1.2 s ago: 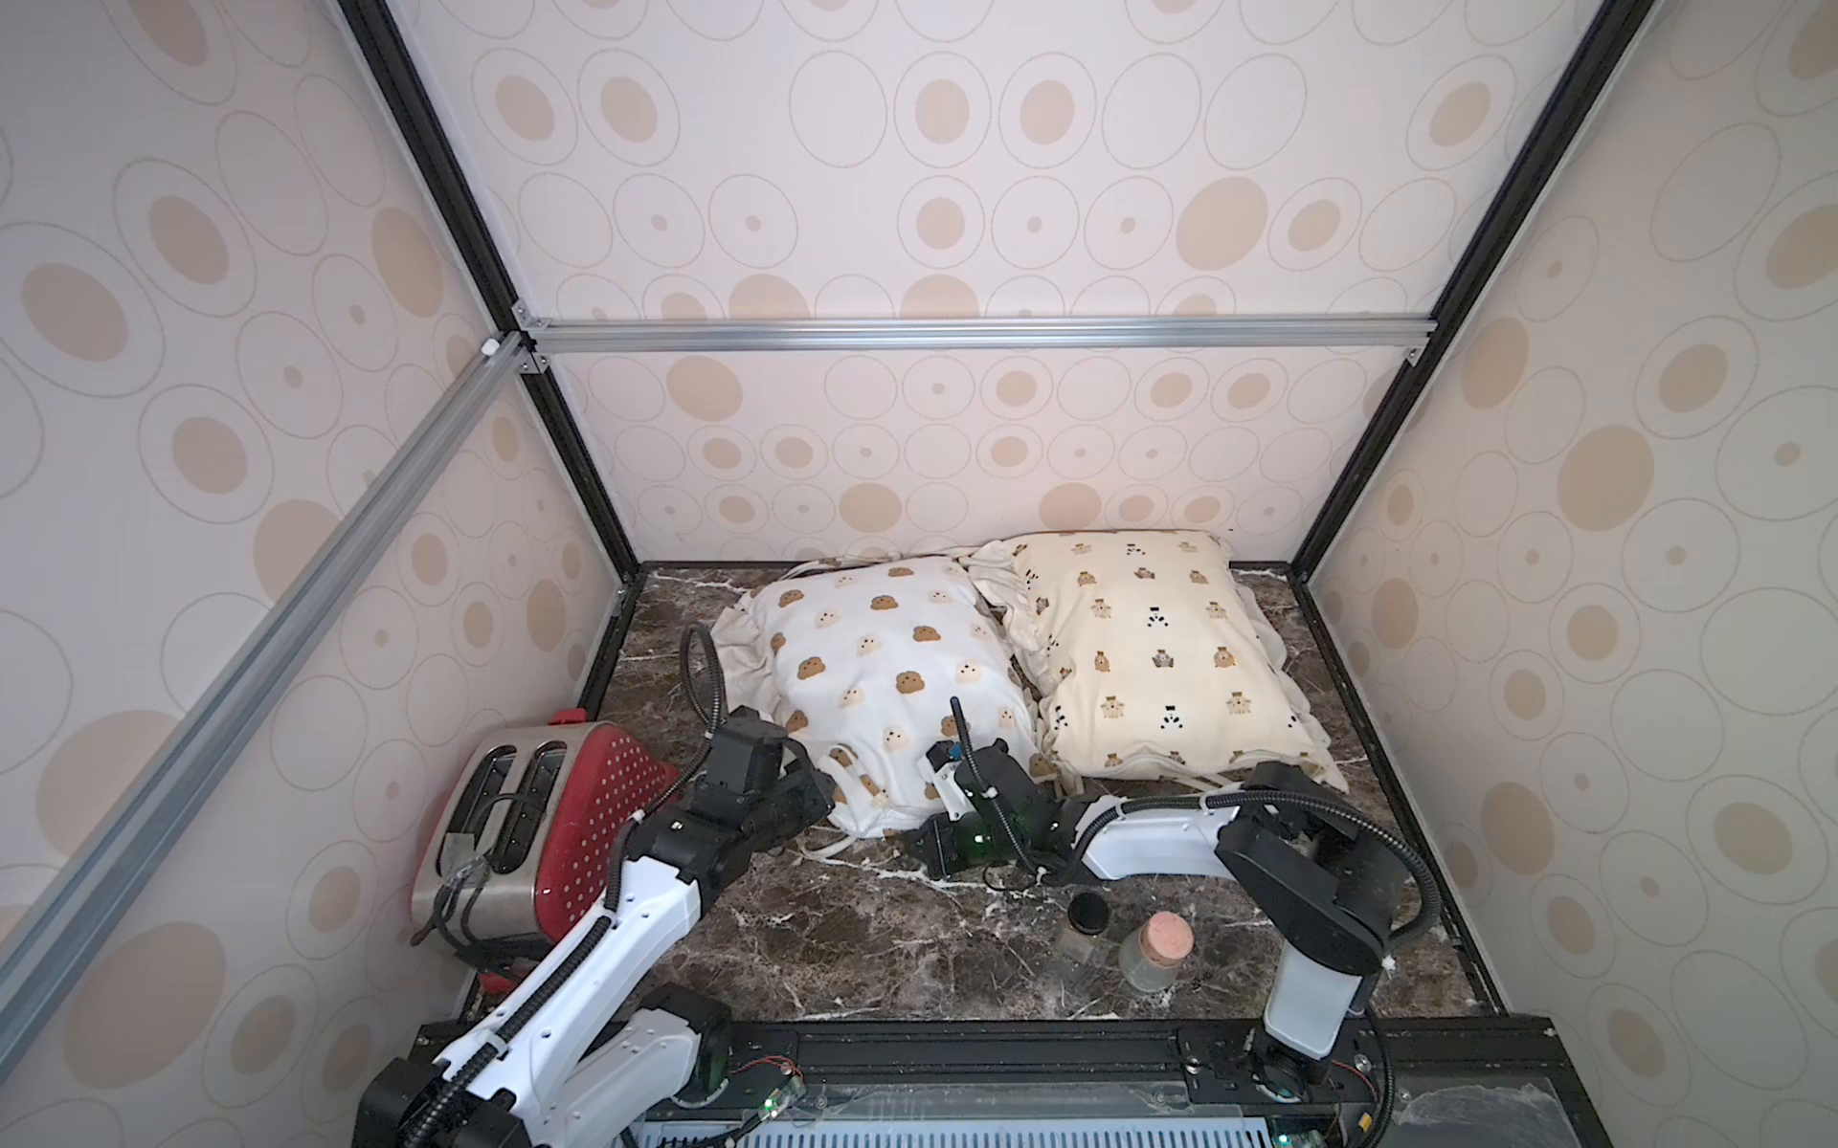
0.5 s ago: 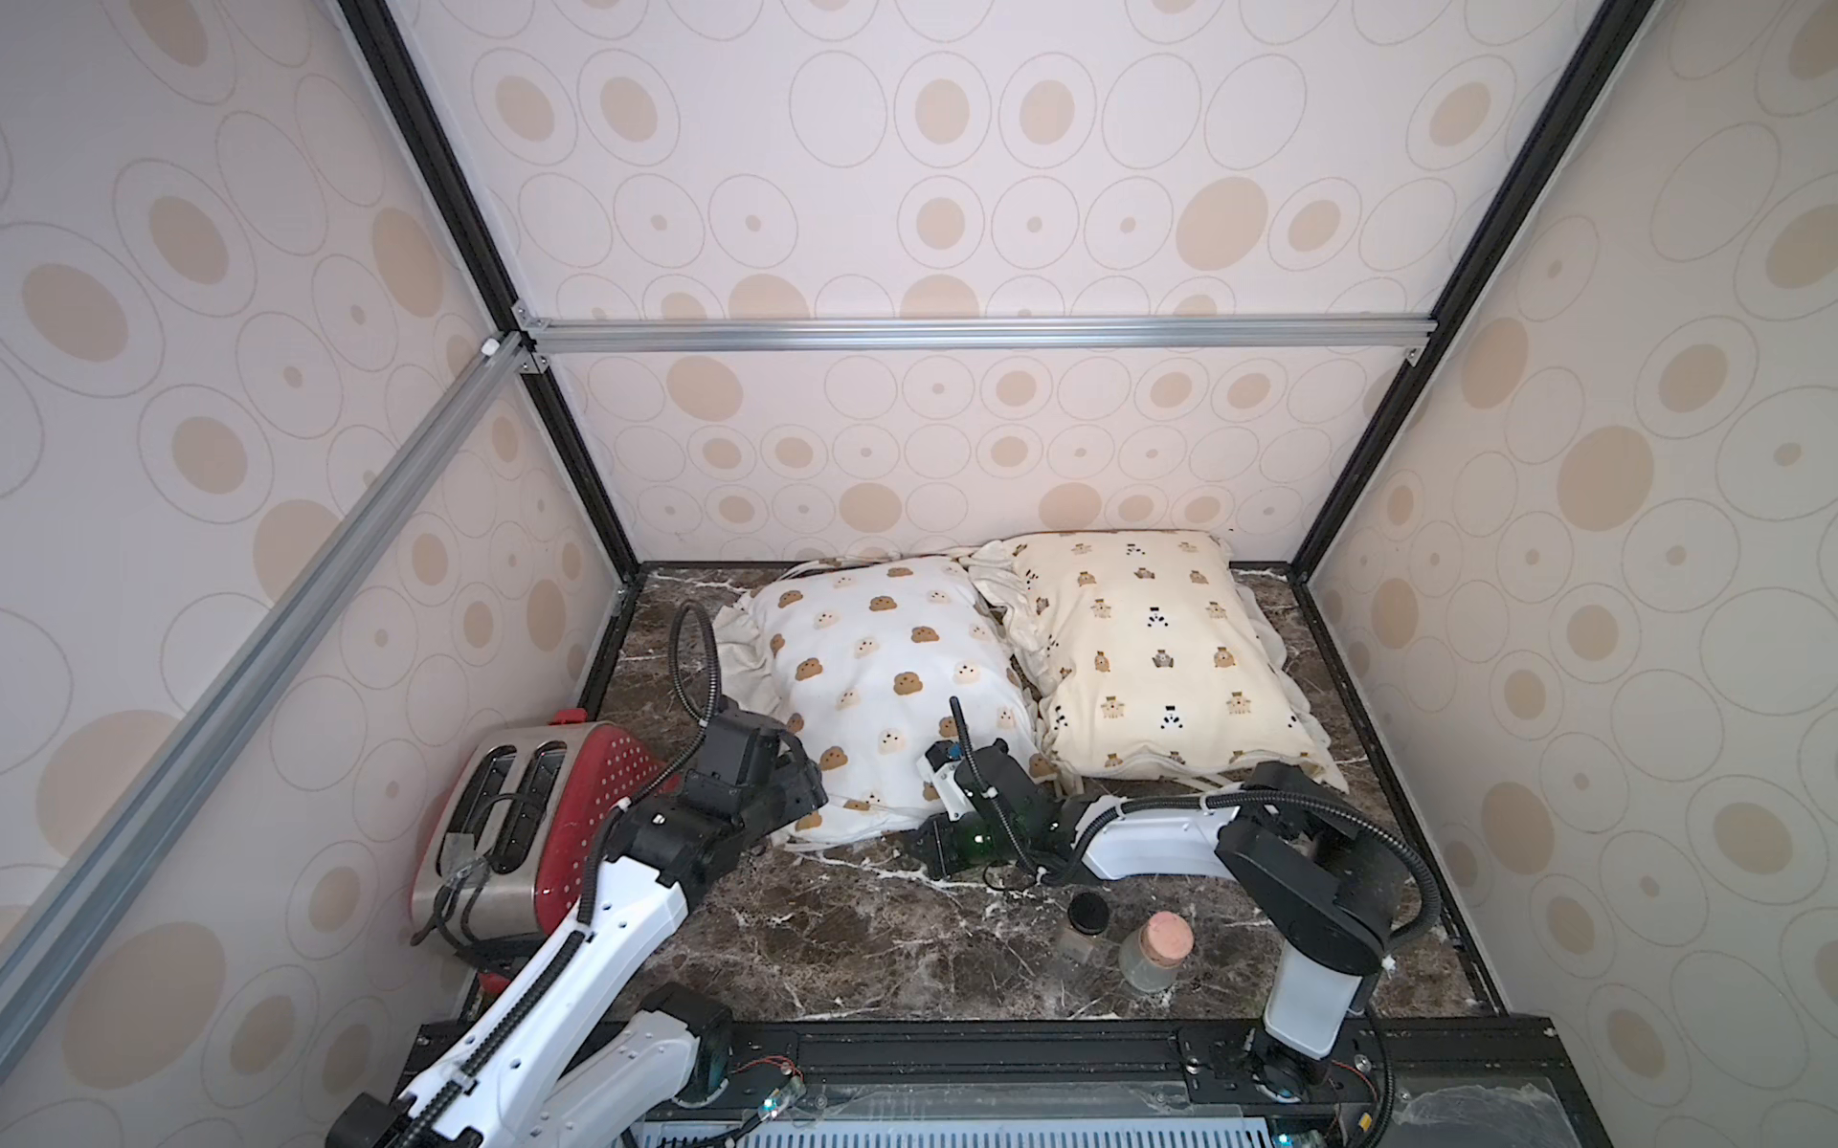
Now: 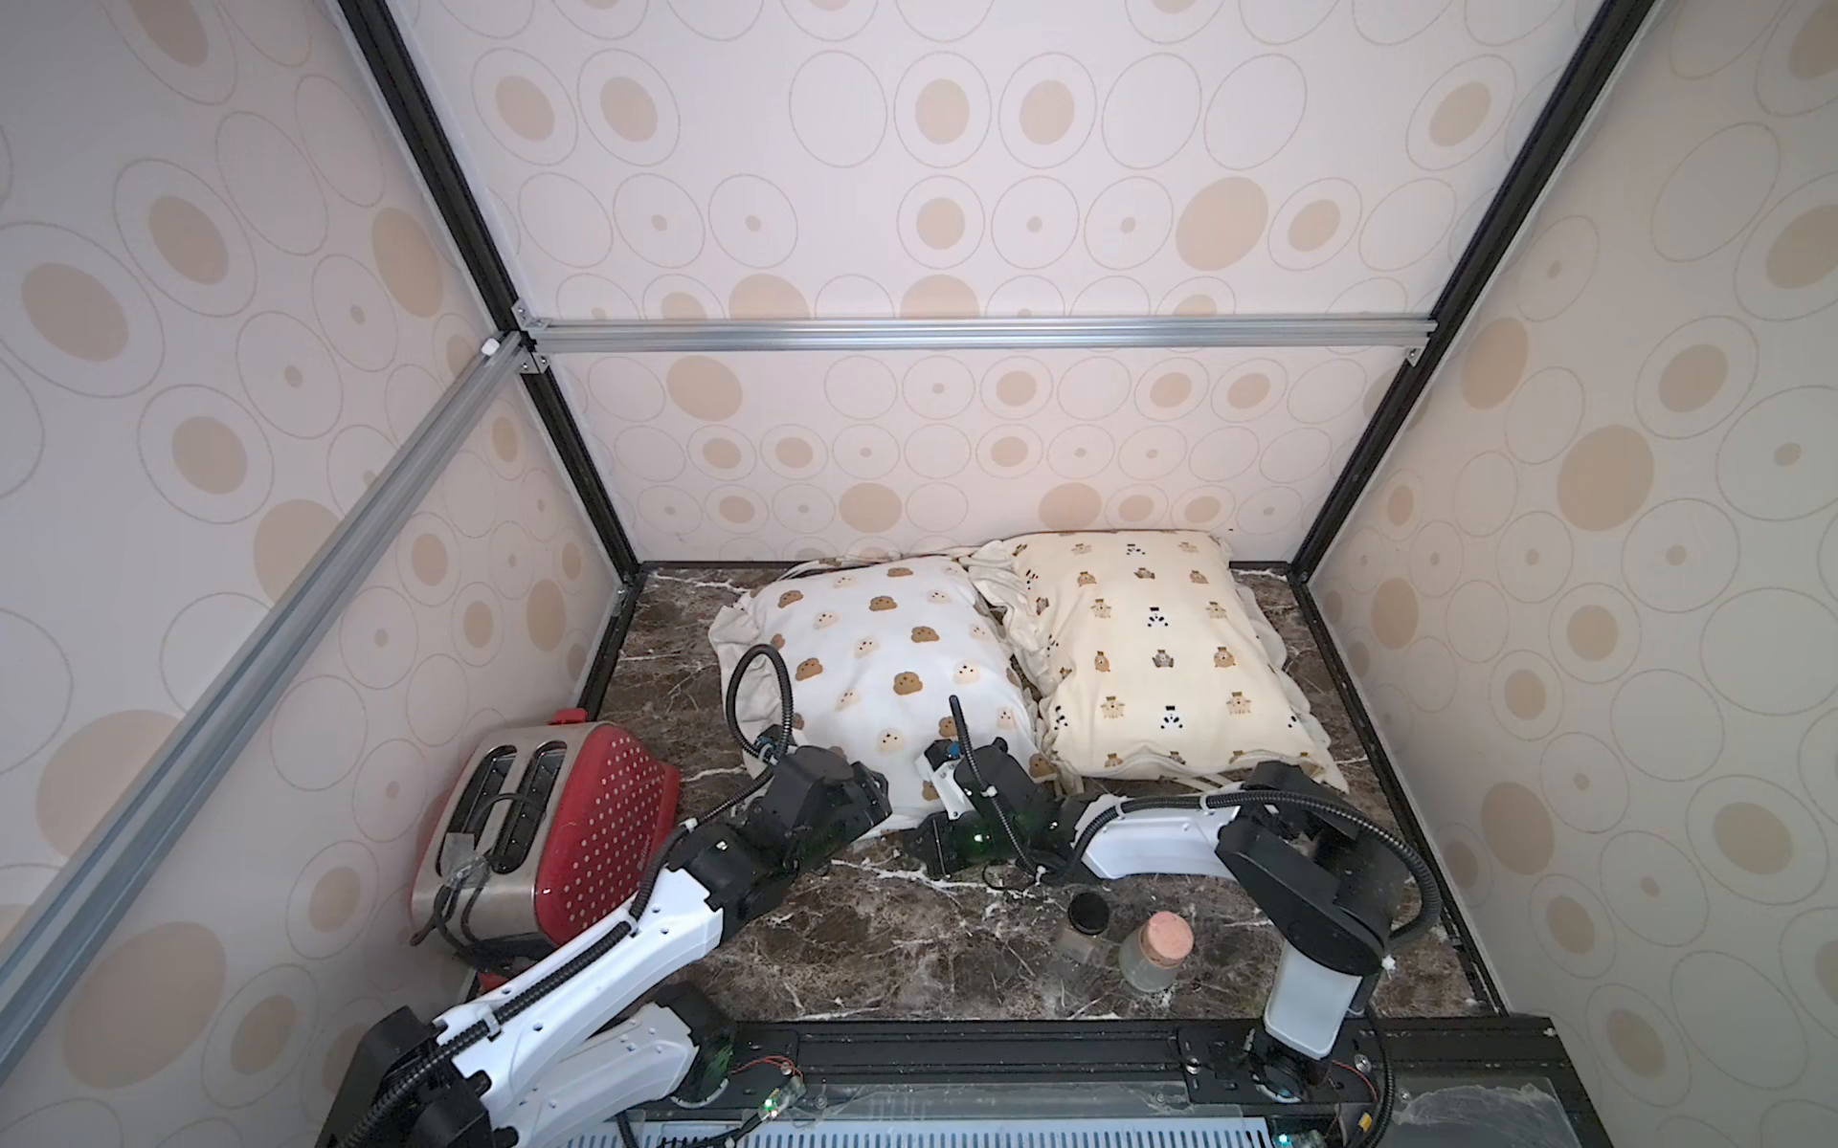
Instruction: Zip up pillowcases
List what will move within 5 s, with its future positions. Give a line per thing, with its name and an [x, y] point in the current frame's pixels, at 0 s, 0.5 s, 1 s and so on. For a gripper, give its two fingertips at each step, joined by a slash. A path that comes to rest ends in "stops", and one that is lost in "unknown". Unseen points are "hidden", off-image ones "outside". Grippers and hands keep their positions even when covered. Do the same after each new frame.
robot's left gripper: [838, 814]/[883, 781] [807, 817]/[837, 781] [805, 781]/[823, 743] [693, 759]/[705, 709] [731, 795]/[767, 750] [784, 855]/[821, 820] [806, 840]/[836, 809] [831, 792]/[833, 790] [794, 776]/[795, 774] [741, 763]/[743, 762] [705, 790]/[754, 746]
robot's right gripper: [905, 847]/[906, 847] [903, 846]/[904, 846] [906, 848]/[907, 847] [906, 848]/[907, 848] [905, 846]/[906, 846] [901, 842]/[902, 841] [904, 843]/[905, 843] [911, 843]/[913, 842] [925, 843]/[926, 843] [959, 847]/[961, 847] [964, 830]/[995, 822]

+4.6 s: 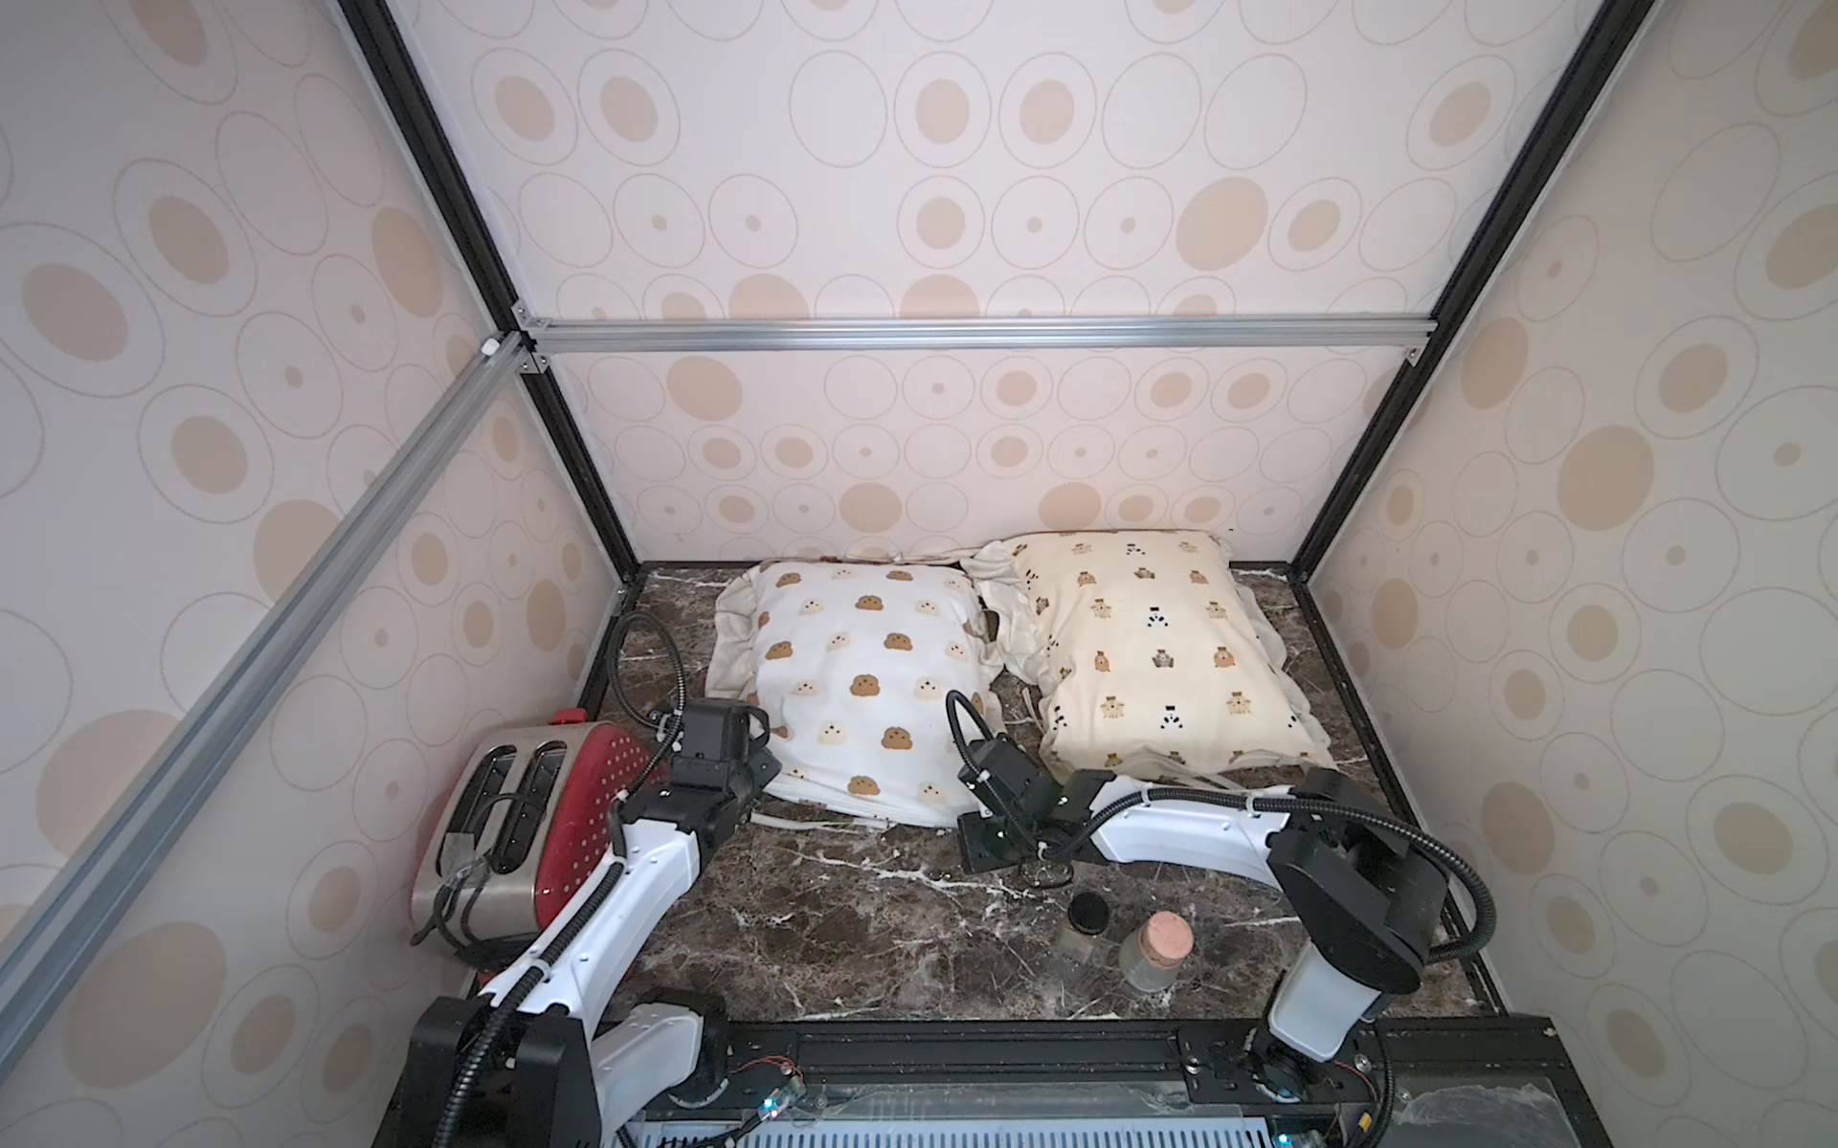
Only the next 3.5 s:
robot's left gripper: [742, 764]/[744, 762] [682, 781]/[743, 729] [626, 757]/[700, 722] [665, 731]/[738, 719] stops
robot's right gripper: [968, 847]/[969, 847] [971, 801]/[1015, 791] [1250, 710]/[1332, 737] [1193, 725]/[1265, 734] [1164, 717]/[1234, 717] stops

